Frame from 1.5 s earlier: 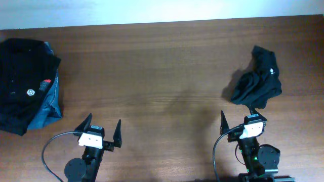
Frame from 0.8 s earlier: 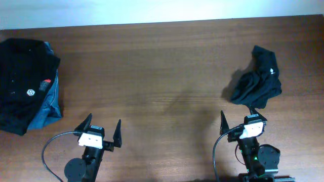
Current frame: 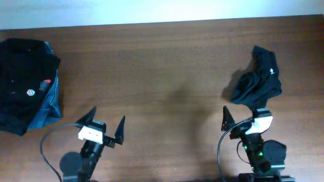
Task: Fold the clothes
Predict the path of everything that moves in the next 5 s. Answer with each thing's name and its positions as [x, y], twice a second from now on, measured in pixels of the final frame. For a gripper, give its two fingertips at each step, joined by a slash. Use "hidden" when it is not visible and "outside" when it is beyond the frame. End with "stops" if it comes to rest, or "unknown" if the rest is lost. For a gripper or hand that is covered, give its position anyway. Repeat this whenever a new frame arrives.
dark T-shirt: [260, 81] [260, 81] [260, 81] [260, 81] [260, 81] [259, 81] [256, 78] [231, 59] [221, 81] [196, 84] [186, 84]
robot's left gripper: [96, 108]/[123, 117] [104, 78]/[127, 84] [112, 51]/[134, 57] [136, 62]/[157, 67] [132, 64]/[154, 69] [131, 65]/[153, 69] [132, 59]/[154, 64] [123, 51]/[145, 55] [123, 43]/[143, 46] [96, 48]/[115, 45] [116, 49]/[136, 49]
robot's right gripper: [226, 107]/[252, 104] [229, 90]/[255, 90] [237, 57]/[266, 57] [269, 63]/[292, 75] [264, 66]/[280, 75] [264, 71]/[271, 75] [260, 71]/[260, 71] [247, 24]/[247, 24] [205, 45]/[205, 45] [187, 45]/[190, 44] [201, 41]/[221, 37]

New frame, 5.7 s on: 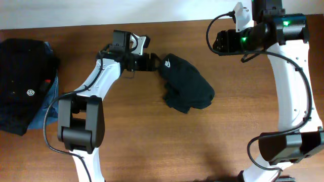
dark T-shirt: [186, 84] [186, 84] [186, 84] [174, 78] [149, 64] [141, 55] [135, 47] [129, 41] [129, 42] [130, 47] [132, 56]
robot's left gripper: [150, 62]/[164, 62] [159, 65]/[172, 67] [166, 66]/[172, 67] [164, 65]/[164, 65] [135, 25]/[135, 25] outside outside outside outside outside [110, 1]/[110, 1]
robot's right gripper: [214, 47]/[233, 46] [214, 48]/[234, 46] [215, 48]/[235, 46] [218, 49]/[238, 47] [212, 52]/[231, 50] [205, 57]/[222, 55] [178, 58]/[193, 50] [169, 72]/[183, 65] [149, 81]/[158, 65] [145, 75]/[153, 63] [156, 70]/[157, 70]

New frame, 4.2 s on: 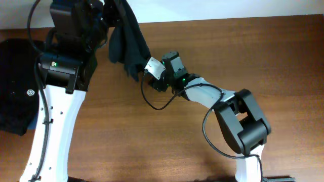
dark T-shirt: [129, 42] [131, 51] [133, 59] [136, 68] [145, 73] [149, 74] stops
robot's left gripper: outside outside [101, 6]/[101, 6] [95, 27]/[101, 25] [100, 63]/[122, 59] [141, 77]/[155, 87] [152, 77]/[164, 85] [143, 90]/[157, 85] [138, 92]/[148, 91] [139, 97]/[145, 98] [141, 95]/[147, 96]
robot's right gripper: [148, 81]/[156, 67] [151, 69]/[151, 69] [159, 65]/[159, 65] [182, 64]/[182, 64] [198, 63]/[198, 63] [200, 63]/[200, 63] [204, 60]/[204, 60] stops

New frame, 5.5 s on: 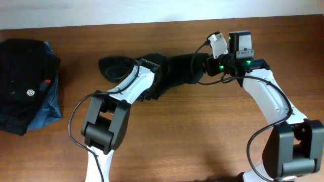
dark T-shirt: [151, 74] [161, 64] [170, 54] [169, 62] [169, 71] [168, 79] [175, 73] [174, 69] [175, 71] stops
robot's left gripper: [145, 97]/[145, 97] [137, 67]/[137, 67] [103, 33]/[103, 33] [76, 23]/[76, 23] [67, 30]/[67, 30] [82, 45]/[82, 45] [105, 42]/[105, 42] [113, 32]/[113, 32] [124, 31]/[130, 31] [114, 38]/[136, 37] [105, 35]/[133, 34]
robot's right gripper: [205, 59]/[205, 59] [209, 49]/[210, 49] [225, 36]/[225, 36] [241, 43]/[242, 43] [254, 53]/[254, 53] [237, 62]/[238, 62] [226, 55]/[226, 55] [218, 46]/[218, 46] [216, 39]/[216, 39] [207, 39]/[228, 37] [216, 37]/[241, 36]

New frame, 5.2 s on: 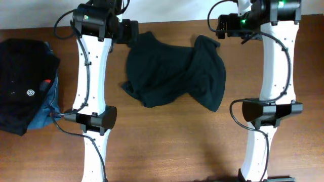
dark T-shirt: [175, 71] [175, 71] [175, 71] [175, 71] [175, 71] [175, 71] [175, 71] [175, 72] [173, 78] [172, 81] [173, 82]
robot's left gripper: [108, 36]/[136, 35] [104, 50]/[134, 49] [112, 93]/[138, 92] [129, 105]/[142, 104] [149, 103]/[161, 105] [142, 102]/[154, 105] [146, 98]/[151, 100] [146, 99]/[150, 100] [139, 111]/[140, 111] [121, 110]/[139, 118] [120, 110]/[138, 118]
robot's right gripper: [217, 33]/[242, 33] [230, 48]/[260, 49] [217, 89]/[240, 90] [208, 101]/[225, 101] [207, 106]/[222, 106] [208, 105]/[221, 104] [208, 105]/[218, 104] [211, 109]/[217, 109] [218, 114]/[219, 114] [229, 115]/[230, 115] [233, 114]/[233, 114]

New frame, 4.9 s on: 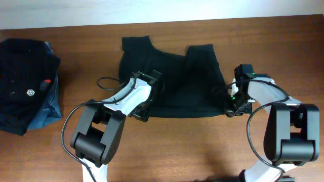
robot's left gripper: [120, 110]/[138, 118] [120, 110]/[139, 118] [121, 98]/[139, 100] [124, 100]/[140, 103] [131, 98]/[137, 99] [110, 95]/[111, 95] [90, 95]/[112, 91] [84, 85]/[109, 81] [118, 94]/[123, 94] [130, 113]/[130, 113] [139, 107]/[139, 107]
robot's right gripper: [230, 115]/[231, 115] [241, 115]/[242, 115] [242, 115]/[243, 115] [242, 115]/[243, 115] [242, 115]/[243, 115] [242, 115]/[243, 115] [242, 114]/[245, 115] [237, 100]/[258, 106] [217, 98]/[233, 99] [209, 94]/[224, 94] [209, 94]/[224, 94]

